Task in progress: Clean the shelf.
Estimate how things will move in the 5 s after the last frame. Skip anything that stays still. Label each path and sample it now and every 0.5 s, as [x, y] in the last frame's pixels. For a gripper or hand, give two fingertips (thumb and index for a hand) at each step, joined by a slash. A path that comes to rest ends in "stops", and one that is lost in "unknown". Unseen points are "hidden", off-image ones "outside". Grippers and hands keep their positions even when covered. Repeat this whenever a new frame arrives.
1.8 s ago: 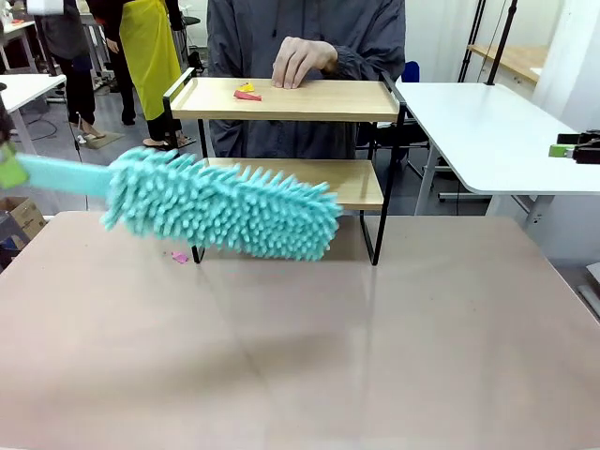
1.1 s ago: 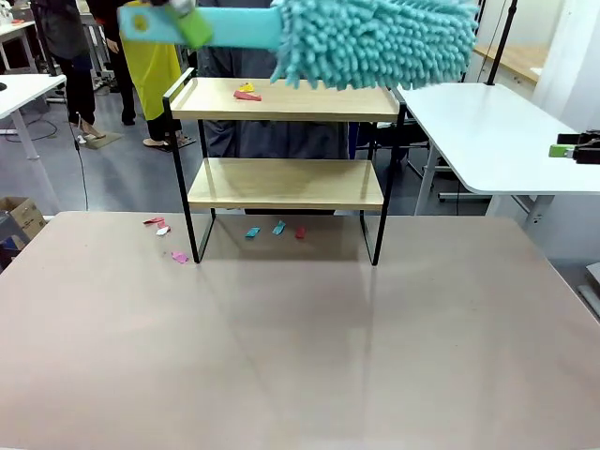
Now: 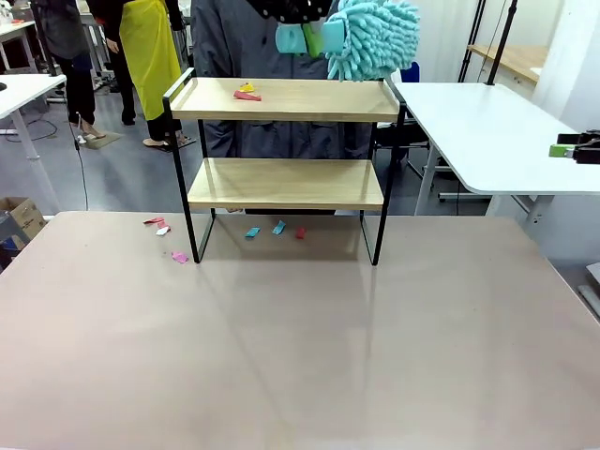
turquoise microfiber duster: [352, 38] [343, 24] [347, 52] [354, 92] [352, 95] [292, 85] [226, 85] [186, 75] [185, 67] [192, 63] [212, 51]
yellow paper scrap: [247, 87] [247, 87] [247, 87] [247, 87] [247, 87] [247, 87] hidden [117, 184] [128, 224] [134, 244] [134, 244]
long red paper scrap: [247, 96] [247, 96] [247, 96] [247, 96] [247, 96] [247, 96] hidden hidden hidden hidden [180, 97]
robot's left gripper: [317, 50]/[307, 49] [318, 37]/[308, 37] [344, 74]/[335, 74] [359, 126]/[350, 126] [354, 129]/[345, 129] [297, 120]/[289, 121] [233, 127]/[224, 127] [164, 117]/[155, 114] [183, 88]/[173, 86] [180, 101]/[170, 98] [203, 81]/[194, 82]

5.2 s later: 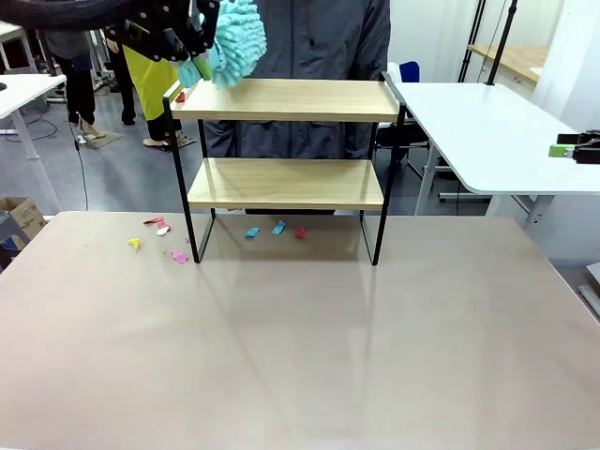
turquoise microfiber duster: [223, 43] [264, 39] [230, 98] [187, 206] [155, 285] [153, 287] stops
robot's left gripper: [206, 75]/[198, 77] [207, 75]/[202, 79] [121, 118]/[119, 119] [70, 185]/[71, 181] [30, 247]/[33, 242] [28, 251]/[30, 246] stops

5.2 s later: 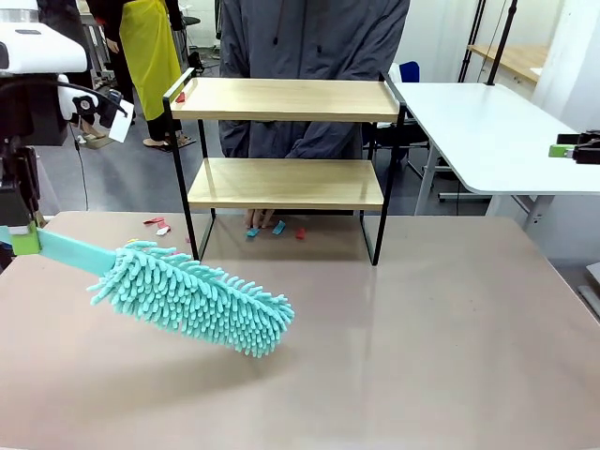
turquoise microfiber duster: [150, 291] [169, 278] [246, 267] [304, 264] [318, 261] [333, 257] [345, 255] [337, 261] [337, 268] [312, 268] [274, 266]
human hand: [249, 216]/[247, 227] [249, 216]/[248, 227] [250, 203]/[249, 215] [333, 163]/[336, 175] outside outside outside outside outside outside outside
robot's left gripper: [28, 251]/[31, 246] [59, 254]/[60, 249] [170, 266]/[165, 263] [265, 280]/[258, 278] [286, 283]/[278, 282] [316, 284]/[308, 283] [344, 286]/[337, 286] [345, 289]/[338, 290] [345, 304]/[339, 304] [335, 302]/[329, 302] [283, 304]/[276, 304]

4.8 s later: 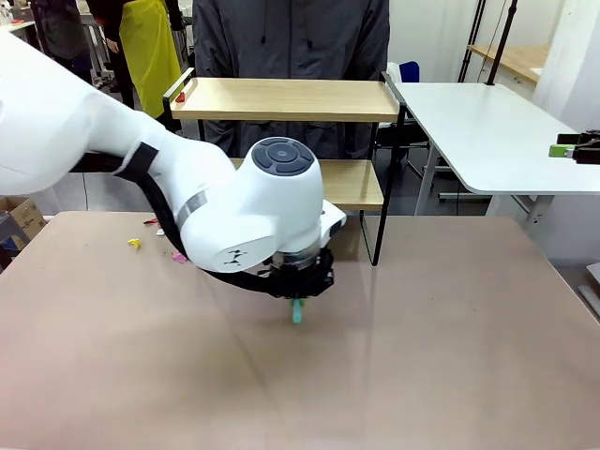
turquoise microfiber duster: [297, 267] [238, 265] [232, 259] [226, 252] [243, 252] [265, 254] [277, 260] [224, 272] [161, 258] [146, 236] [143, 239]
robot's left gripper: [306, 304]/[299, 304] [240, 302]/[233, 302] [200, 289]/[194, 289] [209, 287]/[202, 287] [237, 269]/[230, 269] [253, 275]/[247, 275] [219, 295]/[215, 294] [148, 299]/[146, 298] [29, 243]/[30, 242] [17, 216]/[17, 214] [11, 219]/[11, 218]

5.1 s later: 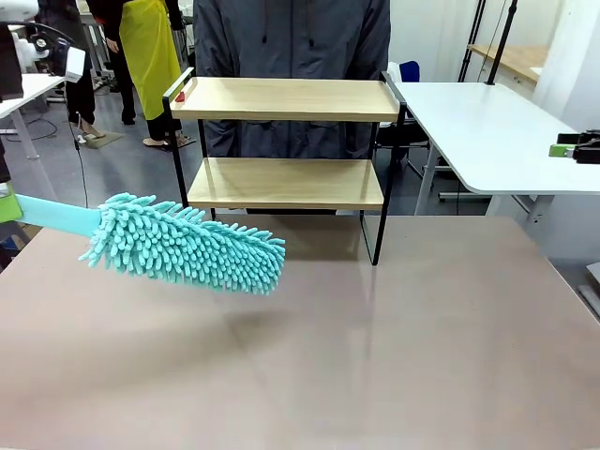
turquoise microfiber duster: [142, 239] [155, 233] [168, 226] [205, 233] [239, 239] [250, 240] stops
robot's left gripper: [11, 219]/[11, 218] [10, 216]/[10, 215] [42, 218]/[44, 217] [81, 231]/[83, 228] [137, 246]/[139, 243] stops
robot's right gripper: [557, 141]/[550, 150] [555, 134]/[549, 144] [520, 93]/[528, 99] [473, 139]/[494, 143] [445, 175]/[470, 181] [446, 173]/[470, 180] [402, 230]/[419, 247] [383, 241]/[396, 262] [358, 233]/[370, 251] [330, 238]/[336, 245] [330, 241]/[331, 242]

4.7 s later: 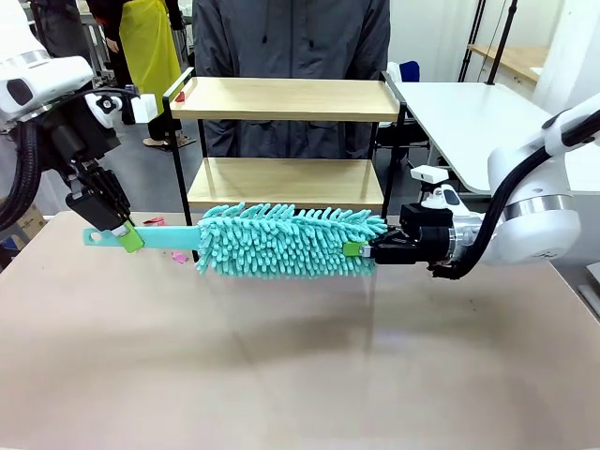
turquoise microfiber duster: [247, 240] [245, 239] [245, 240] [245, 242] [244, 243] [245, 226] [247, 196] [314, 87] [433, 28] [522, 21] [553, 92]
robot's left gripper: [137, 248]/[139, 245] [136, 248]/[138, 244] [135, 248]/[137, 245] [121, 238]/[135, 219] [26, 185]/[54, 166] outside/[13, 164] stops
robot's right gripper: [331, 238]/[335, 243] [330, 243]/[331, 244] [332, 247]/[335, 250] [333, 246]/[337, 248] [333, 246]/[336, 249] [333, 246]/[336, 249] [344, 200]/[348, 204] [411, 102]/[411, 107] [509, 50]/[505, 53] [597, 50]/[589, 51] outside/[597, 111]

